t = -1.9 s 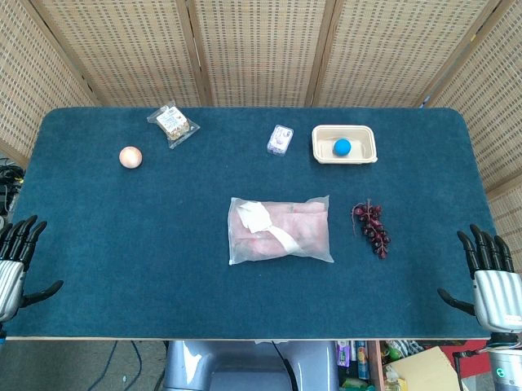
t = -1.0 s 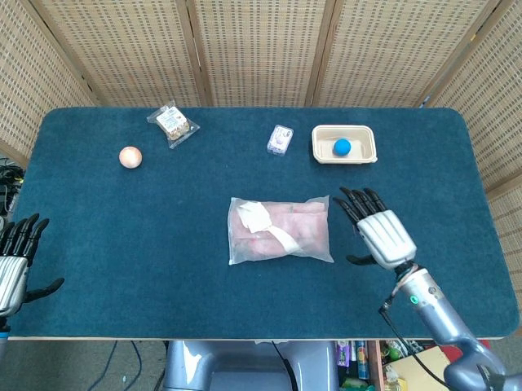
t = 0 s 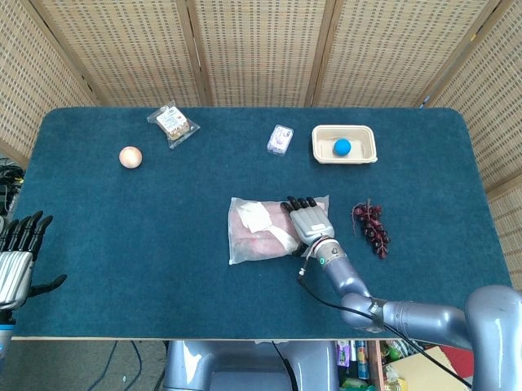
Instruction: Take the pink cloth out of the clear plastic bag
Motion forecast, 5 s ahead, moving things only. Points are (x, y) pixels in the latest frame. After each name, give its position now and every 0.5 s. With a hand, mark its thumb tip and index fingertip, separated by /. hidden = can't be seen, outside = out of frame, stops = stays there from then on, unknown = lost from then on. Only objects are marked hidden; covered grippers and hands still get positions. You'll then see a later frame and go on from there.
pink cloth: (279, 231) (274, 231) (261, 232) (227, 244) (220, 240) (220, 240) (219, 240) (219, 240) (221, 237) (224, 234) (230, 231)
clear plastic bag: (280, 230) (276, 231) (264, 233) (231, 243) (225, 239) (224, 239) (224, 239) (224, 239) (226, 237) (229, 235) (234, 231)
left robot hand: (66, 276)/(52, 217) (67, 275)/(53, 216) (73, 272)/(60, 213) (109, 243)/(106, 185) (147, 236)/(155, 201) (167, 237)/(174, 205) (176, 244)/(188, 205) (180, 244)/(195, 208) (183, 239)/(196, 209) (186, 233)/(199, 207) (192, 227)/(203, 205)
right robot hand: (294, 253)/(282, 204) (288, 250)/(278, 201) (273, 248)/(266, 217) (247, 257)/(232, 225) (241, 253)/(226, 220) (240, 253)/(225, 220) (240, 253)/(224, 219) (240, 253)/(225, 220) (241, 252)/(227, 219) (243, 251)/(230, 218) (248, 250)/(236, 215)

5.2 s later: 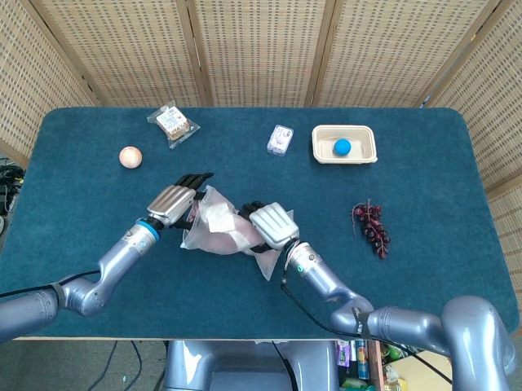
pink cloth: (232, 230) (235, 230) (236, 228) (237, 227) (237, 227) (237, 227) (237, 227) (236, 227) (234, 227) (229, 224) (198, 204)
clear plastic bag: (237, 230) (237, 230) (238, 228) (240, 227) (240, 227) (239, 226) (238, 226) (238, 227) (236, 227) (239, 227) (263, 220)
left robot hand: (196, 226)/(205, 205) (199, 223)/(208, 204) (203, 221)/(212, 202) (206, 221)/(215, 202) (206, 221)/(215, 202) (205, 222)/(214, 203) (205, 222)/(213, 204) (204, 222)/(212, 203) (202, 221)/(211, 202) (196, 215)/(204, 197) (162, 187)/(168, 171)
right robot hand: (252, 248)/(239, 213) (278, 255)/(256, 205) (290, 268)/(268, 233) (243, 265)/(261, 260) (231, 269)/(252, 261) (229, 262)/(249, 255) (227, 261)/(246, 253) (237, 262)/(247, 255) (243, 262)/(247, 254) (250, 261)/(254, 252) (286, 247)/(291, 237)

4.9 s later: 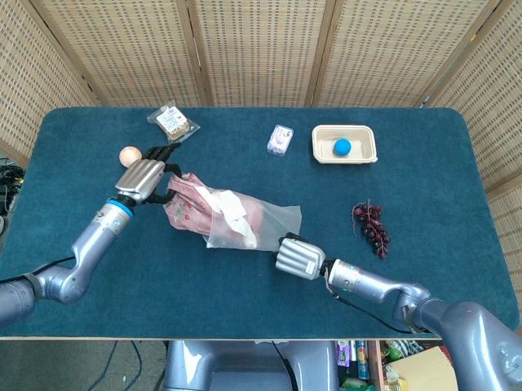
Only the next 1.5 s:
pink cloth: (212, 209) (155, 193) (129, 198) (122, 209)
clear plastic bag: (253, 222) (294, 208) (312, 197) (311, 195)
left robot hand: (174, 192)/(180, 177) (127, 176)/(132, 160) (106, 182)/(105, 148) (97, 193)/(90, 129)
right robot hand: (276, 251)/(281, 241) (316, 234)/(323, 224) (336, 230)/(336, 215) (343, 233)/(332, 213)

